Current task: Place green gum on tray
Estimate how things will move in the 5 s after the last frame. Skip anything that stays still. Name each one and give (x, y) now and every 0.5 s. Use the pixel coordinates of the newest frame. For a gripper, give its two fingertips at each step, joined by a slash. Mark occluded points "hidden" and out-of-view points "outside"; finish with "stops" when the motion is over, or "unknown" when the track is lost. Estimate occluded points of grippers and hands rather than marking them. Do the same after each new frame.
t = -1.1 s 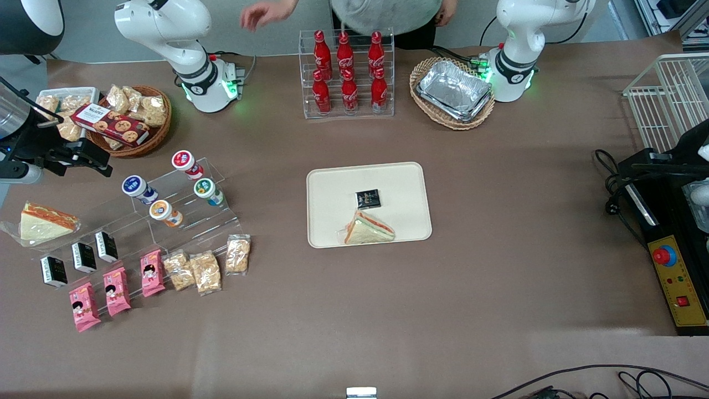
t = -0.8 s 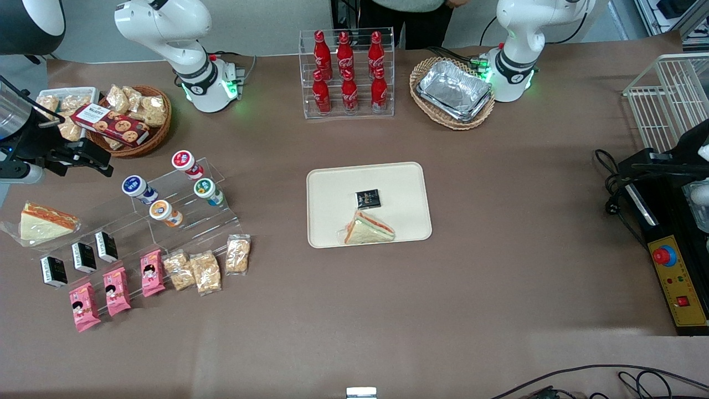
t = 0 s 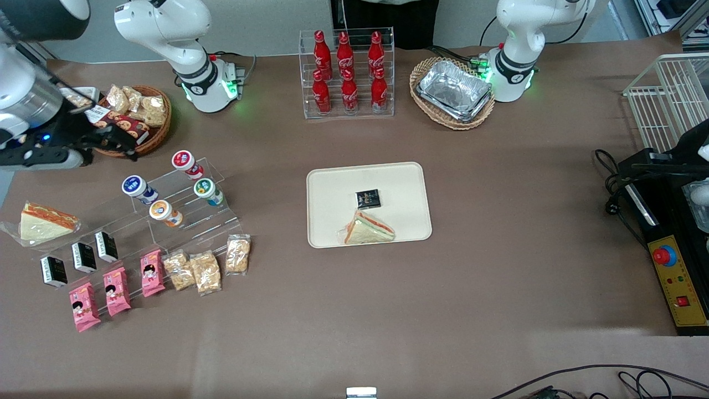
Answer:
green-lidded gum bottle: (208, 192) (208, 192) (208, 192) (208, 192) (208, 192) (208, 192) (208, 192) (206, 193) (199, 189) (183, 160) (237, 141)
gripper: (94, 160)/(135, 158) (126, 136)/(167, 134) (138, 149)/(176, 147) (163, 180)/(197, 178) (183, 200)/(213, 198) (188, 196)/(218, 194) (191, 195)/(219, 193) (202, 194)/(220, 192) (186, 188)/(206, 186) (156, 156)/(180, 153) (244, 132)/(267, 132)

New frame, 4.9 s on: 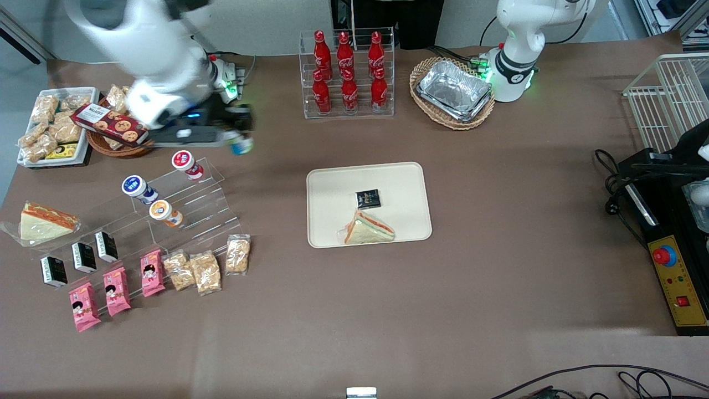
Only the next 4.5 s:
green-lidded gum bottle: (237, 141) hidden hidden hidden hidden hidden hidden (330, 187) stops
gripper: (220, 136)/(244, 135) (305, 153)/(327, 153) (329, 187)/(348, 187) (326, 189)/(343, 189) (325, 190)/(343, 190) (319, 191)/(347, 190) (303, 189)/(334, 189) (206, 170)/(244, 171) (88, 158)/(128, 160) (52, 165)/(92, 169)

